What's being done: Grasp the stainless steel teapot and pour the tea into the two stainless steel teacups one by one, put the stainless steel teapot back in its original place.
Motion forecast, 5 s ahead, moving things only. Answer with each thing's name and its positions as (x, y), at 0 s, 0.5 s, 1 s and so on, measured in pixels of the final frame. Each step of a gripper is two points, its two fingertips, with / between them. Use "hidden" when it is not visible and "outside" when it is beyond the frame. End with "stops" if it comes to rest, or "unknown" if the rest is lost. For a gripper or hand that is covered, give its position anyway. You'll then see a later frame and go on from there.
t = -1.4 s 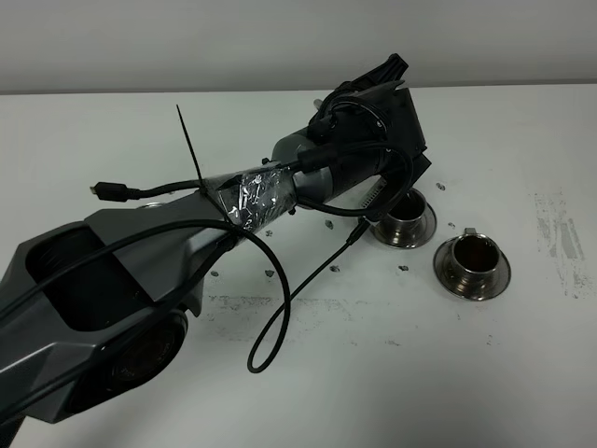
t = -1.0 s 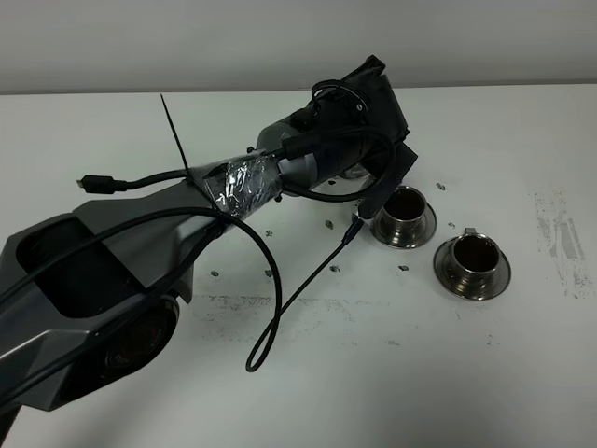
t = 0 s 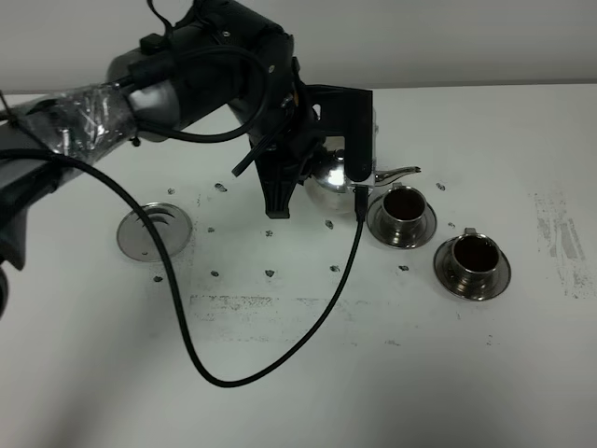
stainless steel teapot: (338, 173) (330, 195) (327, 211) (288, 180) (195, 152) (137, 176) (140, 194) (147, 203) (150, 207) (152, 210) (151, 212)
black robot gripper: (297, 163)/(300, 176) (288, 197)/(294, 209) (288, 219)/(294, 230) (248, 197)/(256, 206) (156, 182)/(168, 188) (108, 210)/(121, 214) (117, 226)/(129, 230) (124, 233)/(136, 236) (127, 236)/(139, 240) (130, 239)/(142, 242) (128, 241)/(140, 245)

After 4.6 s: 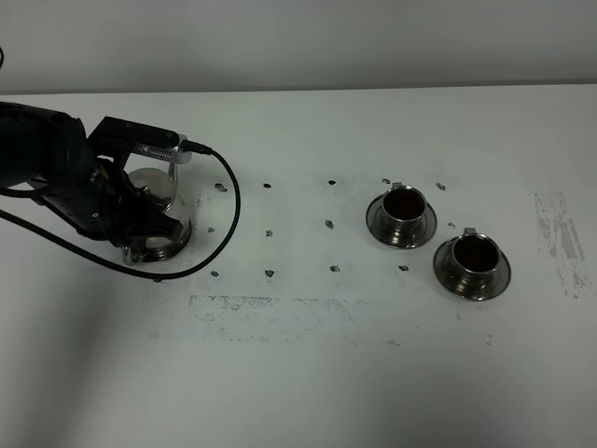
black robot gripper: (130, 239)/(142, 243) (128, 242)/(140, 245) (122, 242)/(145, 247) (109, 227)/(140, 234) (101, 217)/(136, 226) outside outside outside outside outside outside

